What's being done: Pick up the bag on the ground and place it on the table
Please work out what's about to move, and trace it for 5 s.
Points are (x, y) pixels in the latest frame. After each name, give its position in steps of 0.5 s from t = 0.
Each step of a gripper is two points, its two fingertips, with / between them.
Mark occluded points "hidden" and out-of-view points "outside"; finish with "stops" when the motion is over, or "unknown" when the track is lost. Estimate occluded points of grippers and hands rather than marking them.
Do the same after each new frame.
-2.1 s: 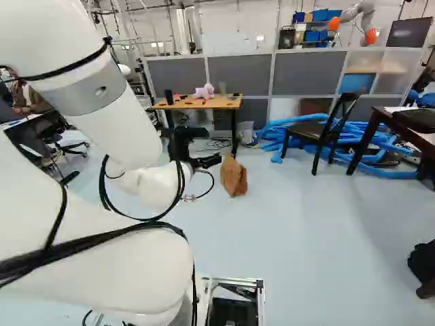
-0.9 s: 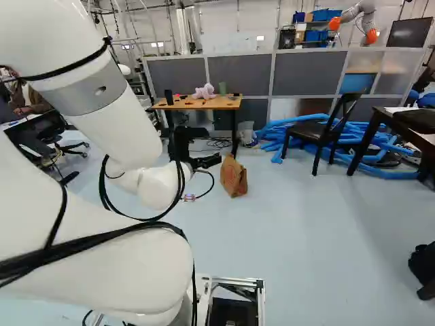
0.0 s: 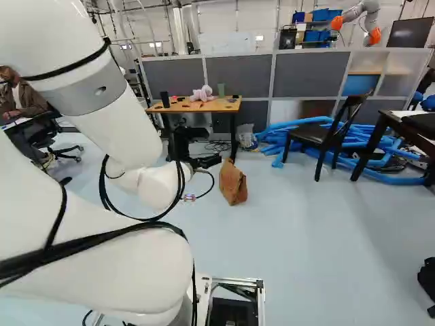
brown paper bag: (232, 183) (230, 188) (226, 192) (219, 198) (212, 204) (206, 210) (204, 218) (201, 227) (199, 232) stops
black two-finger gripper: (207, 133)/(220, 158) (207, 133)/(220, 158) (207, 133)/(220, 158) (207, 133)/(220, 158) (207, 133)/(220, 158) (207, 133)/(220, 158) (207, 133)/(220, 158) (207, 133)/(220, 158) (208, 131)/(220, 157) (207, 128)/(220, 154) (206, 124)/(218, 151)

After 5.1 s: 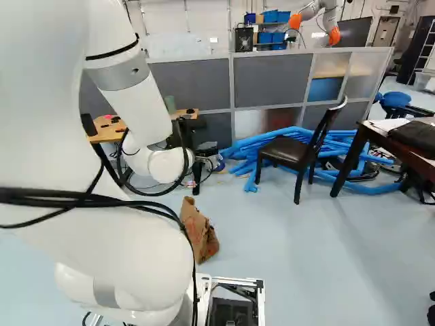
black two-finger gripper: (206, 124)/(217, 151) (206, 126)/(215, 153) (205, 131)/(214, 158) (204, 137)/(212, 163) (202, 144)/(210, 169) (201, 152)/(207, 174) (199, 161)/(206, 179) (197, 169)/(205, 185) (195, 179)/(204, 191) (193, 189)/(204, 197) (190, 199)/(204, 202)

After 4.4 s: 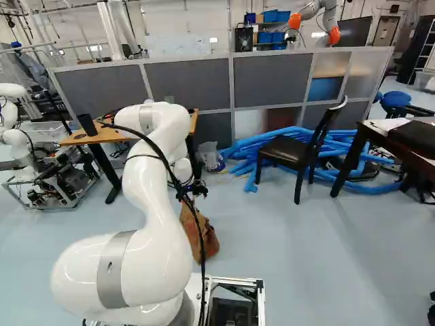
black two-finger gripper: (193, 187)/(204, 196) (191, 197)/(204, 201) (189, 206)/(205, 206) (188, 213)/(205, 211) (187, 219)/(206, 216) (190, 222)/(202, 218) (193, 221)/(199, 219) (193, 219)/(198, 217) (193, 216)/(198, 213) (192, 213)/(197, 210) (191, 209)/(197, 207)

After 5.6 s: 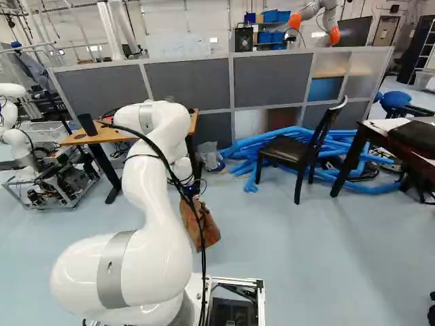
brown paper bag: (199, 223) (199, 223) (198, 222) (197, 219) (196, 217) (195, 213) (193, 209) (192, 206) (191, 204) (190, 201) (189, 198)
black two-finger gripper: (190, 205)/(195, 202) (189, 203)/(194, 200) (188, 201)/(193, 199) (187, 199)/(192, 196) (185, 196)/(191, 194) (184, 194)/(190, 191) (183, 191)/(189, 187) (181, 188)/(187, 184) (180, 184)/(187, 181) (179, 181)/(186, 177) (178, 178)/(185, 174)

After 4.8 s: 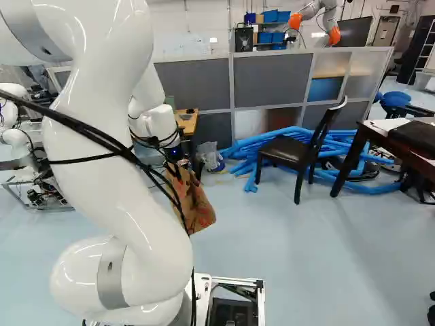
brown paper bag: (190, 200) (189, 197) (188, 193) (189, 188) (190, 180) (191, 173) (190, 164) (189, 156) (187, 148) (185, 140) (184, 134)
black two-finger gripper: (179, 179)/(186, 175) (178, 175)/(185, 171) (177, 171)/(185, 167) (178, 165)/(186, 161) (179, 157)/(187, 153) (179, 149)/(188, 145) (178, 141)/(186, 136) (176, 132)/(184, 127) (174, 124)/(182, 119) (171, 115)/(180, 110) (169, 109)/(178, 104)

